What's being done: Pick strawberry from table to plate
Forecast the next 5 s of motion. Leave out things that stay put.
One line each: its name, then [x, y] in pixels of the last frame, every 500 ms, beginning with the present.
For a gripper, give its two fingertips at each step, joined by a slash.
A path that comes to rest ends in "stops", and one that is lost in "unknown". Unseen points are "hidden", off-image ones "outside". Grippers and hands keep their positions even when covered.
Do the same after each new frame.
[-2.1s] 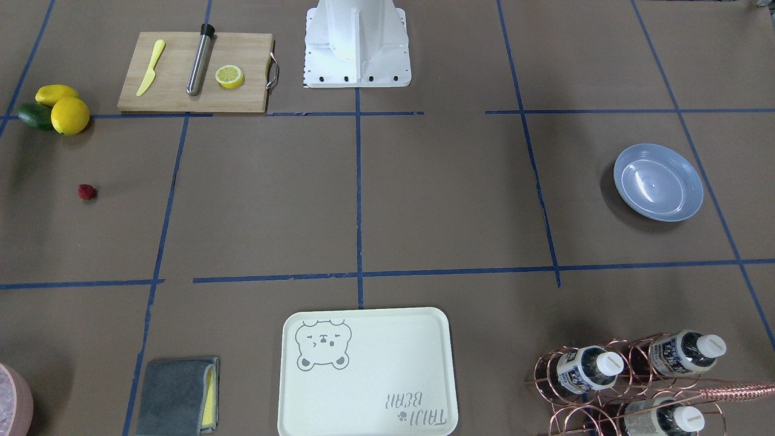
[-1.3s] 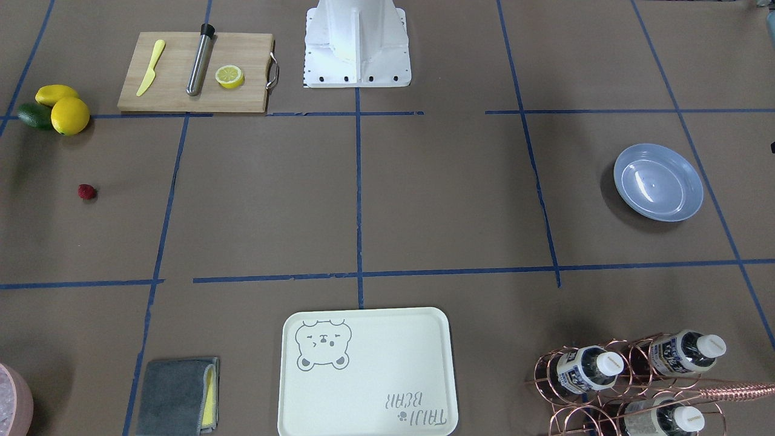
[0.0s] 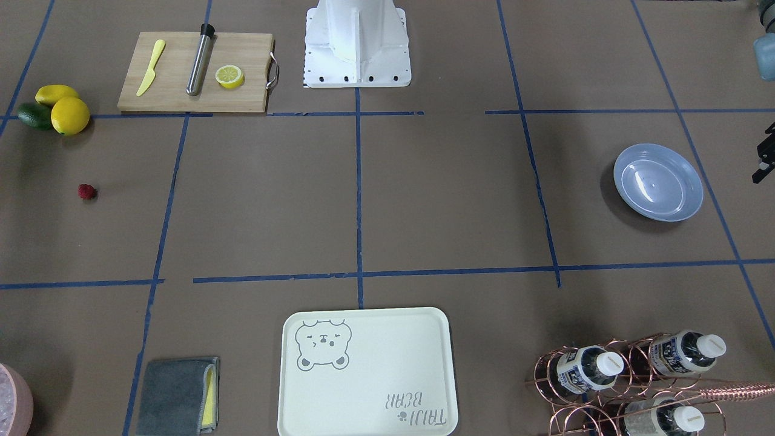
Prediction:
light blue plate: [658, 183] [658, 183] [658, 183] [658, 183] [657, 183] [638, 177] [618, 172] [599, 166] [496, 174] [403, 181] [387, 182]
robot's left gripper: outside/[758, 183] outside/[755, 189] [740, 202]/[707, 196] [720, 196]/[697, 192] [710, 191]/[689, 187] [694, 189]/[681, 186] [677, 185]/[673, 184] [640, 176]/[638, 176] [522, 189]/[521, 189] [417, 177]/[416, 176] [398, 175]/[397, 174]

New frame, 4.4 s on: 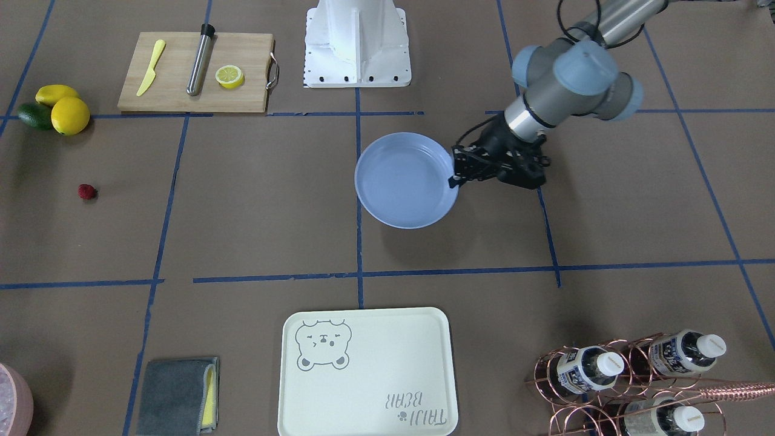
light blue plate: [407, 180] [390, 182] [374, 183] [360, 184] stops
robot's left gripper: [429, 179]/[427, 179] [400, 175]/[398, 175] [399, 176]/[397, 176] [407, 187]/[405, 187] [419, 189]/[399, 185] [486, 197]/[446, 187] [630, 224]/[580, 208] [733, 208]/[681, 195] [750, 205]/[698, 193] stops
robot's right gripper: outside outside outside outside outside outside [58, 182]/[9, 200] [87, 185]/[41, 199] [92, 189]/[50, 204] [99, 192]/[60, 206] [108, 195]/[71, 209]

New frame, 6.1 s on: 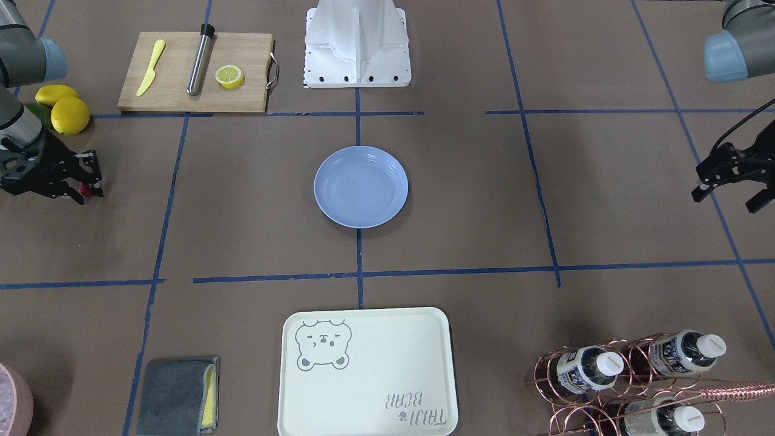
small red strawberry: [87, 191] [89, 190] [91, 188] [96, 186] [121, 180] [240, 178] [354, 176] [358, 180] [362, 184] stops
robot's left gripper: [748, 209]/[697, 198] [748, 209]/[697, 198] [747, 209]/[696, 198] [747, 210]/[696, 199] [749, 209]/[698, 199] outside/[737, 191] outside outside stops
robot's right gripper: [102, 197]/[85, 203] [105, 190]/[76, 201] [103, 188]/[75, 198] [105, 187]/[91, 193] [165, 189]/[149, 193] [295, 182]/[279, 183] [363, 182]/[348, 182] [381, 193]/[367, 193] [376, 192]/[362, 192] [372, 192]/[357, 191] [381, 188]/[344, 189]

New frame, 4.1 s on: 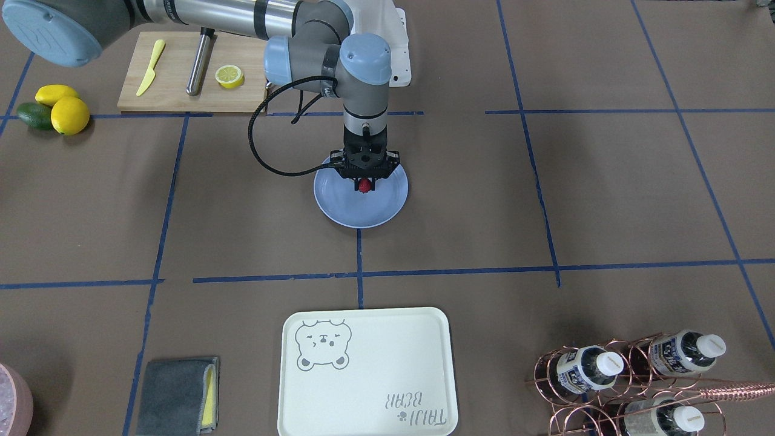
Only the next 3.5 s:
robot's right gripper: [374, 192]/[360, 192] [374, 191]/[356, 191] [376, 188]/[333, 189] [235, 212]/[179, 222] [12, 215]/outside outside outside outside

